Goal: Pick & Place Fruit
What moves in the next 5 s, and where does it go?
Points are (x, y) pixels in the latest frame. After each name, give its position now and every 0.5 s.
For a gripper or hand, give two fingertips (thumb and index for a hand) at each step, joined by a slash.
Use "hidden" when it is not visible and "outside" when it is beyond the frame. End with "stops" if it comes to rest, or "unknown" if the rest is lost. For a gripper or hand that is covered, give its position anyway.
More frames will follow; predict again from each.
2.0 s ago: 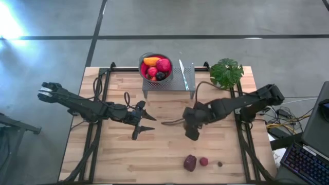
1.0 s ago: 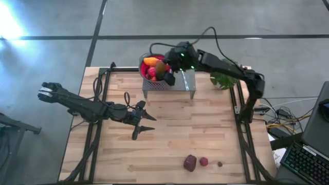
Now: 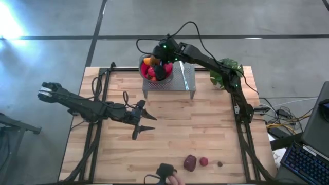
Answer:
robot's left gripper: (157, 120)/(155, 128) (157, 120)/(155, 128) (157, 120)/(155, 128) (157, 120)/(156, 128) (157, 120)/(156, 128) (157, 120)/(156, 128) (157, 120)/(156, 128) (157, 120)/(155, 129) (157, 120)/(155, 129) (157, 120)/(155, 129) (157, 110)/(157, 118)
robot's right gripper: (152, 66)/(156, 55) (153, 67)/(156, 54) (174, 88)/(176, 75) (197, 125)/(199, 113) (211, 154)/(214, 145) (218, 165)/(223, 158) (218, 166)/(222, 161) (217, 169)/(221, 163) (218, 167)/(221, 163) (221, 163)/(223, 161) (210, 139)/(211, 136)

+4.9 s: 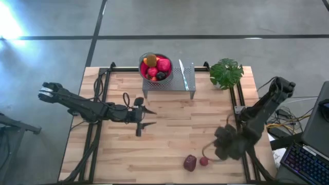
small dark berry: hidden (194, 110) (178, 94) (162, 78) (158, 76) hidden hidden hidden hidden hidden hidden
robot's left gripper: (157, 114)/(157, 123) (156, 107)/(158, 115) stops
robot's right gripper: (214, 145)/(215, 143) (192, 112)/(192, 110) (176, 85)/(177, 82) (165, 74)/(167, 71) (166, 73)/(168, 68) (180, 94)/(182, 86) (196, 129)/(198, 119) (208, 153)/(211, 142) (206, 162)/(208, 150) (204, 167)/(206, 154) (204, 165)/(206, 157)

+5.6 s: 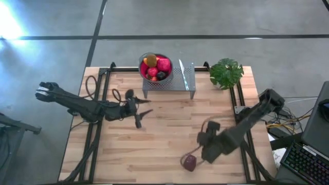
brown kiwi: (152, 60) (152, 60) (152, 60) (152, 60) (147, 65) (144, 66) stops
small red plum: hidden (181, 103) (164, 79) (158, 67) hidden (156, 68) stops
robot's left gripper: (151, 102)/(154, 110) (144, 96)/(147, 104) stops
robot's right gripper: (202, 144)/(204, 136) (179, 108)/(181, 100) (162, 83)/(164, 76) (154, 70)/(157, 63) (152, 72)/(155, 65) (152, 72)/(156, 62) (161, 84)/(163, 72) (185, 126)/(185, 116) (202, 148)/(206, 138) (193, 168)/(192, 153) (193, 165)/(187, 153)

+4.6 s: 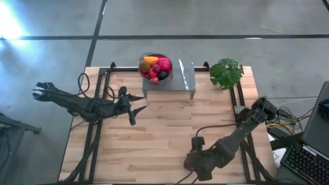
dark red apple: (190, 163) (190, 163) hidden hidden hidden hidden hidden hidden hidden (155, 57) (152, 52)
robot's right gripper: (193, 167)/(191, 153) (192, 163)/(186, 153) (194, 165)/(187, 157) (195, 166)/(186, 157) (193, 166)/(185, 158) (193, 163)/(187, 154) (182, 147)/(178, 136) (169, 120)/(167, 110) (160, 85)/(160, 75) (156, 65)/(159, 56) (147, 55)/(150, 45)

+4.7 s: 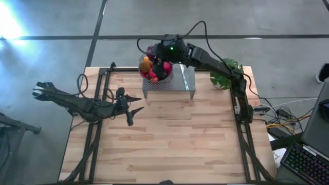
dark red apple: (153, 53) (151, 50) (150, 55) (151, 57) (151, 57) (151, 57) (150, 57) (150, 57) stops
human hand: outside (167, 184)/(169, 181) (167, 182)/(167, 175) (168, 182)/(167, 174) (168, 183)/(167, 175) (167, 183)/(168, 177) (167, 183)/(169, 177) (167, 184)/(169, 178) (166, 184)/(169, 179) (168, 184)/(171, 180) (169, 184)/(172, 181)
robot's right gripper: (150, 59)/(154, 49) (147, 56)/(151, 46) (146, 60)/(150, 51) (147, 62)/(151, 54) (148, 64)/(152, 53) (148, 63)/(152, 54) (149, 64)/(153, 54) (149, 64)/(153, 55) (150, 66)/(154, 56) (151, 67)/(154, 57) (152, 68)/(155, 58)

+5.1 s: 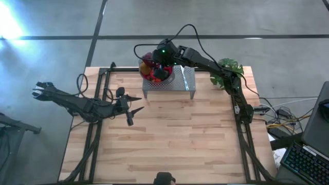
dark red apple: (149, 60) (149, 60) (149, 60) (150, 62) (152, 65) stops
robot's left gripper: (142, 98)/(144, 106) (142, 98)/(144, 106) (142, 98)/(144, 106) (142, 98)/(144, 106) (142, 98)/(144, 106) (142, 98)/(144, 106) (142, 98)/(144, 106) (141, 98)/(143, 106) (136, 101)/(137, 108) (129, 107)/(129, 107) (126, 107)/(126, 107)
robot's right gripper: (152, 68)/(155, 58) (152, 69)/(155, 58) (152, 69)/(155, 59) (152, 70)/(155, 60) (153, 72)/(156, 60) (156, 73)/(158, 62) (158, 74)/(159, 66) (167, 84)/(167, 81) (168, 95)/(168, 94) (180, 102)/(180, 102) (199, 103)/(199, 103)

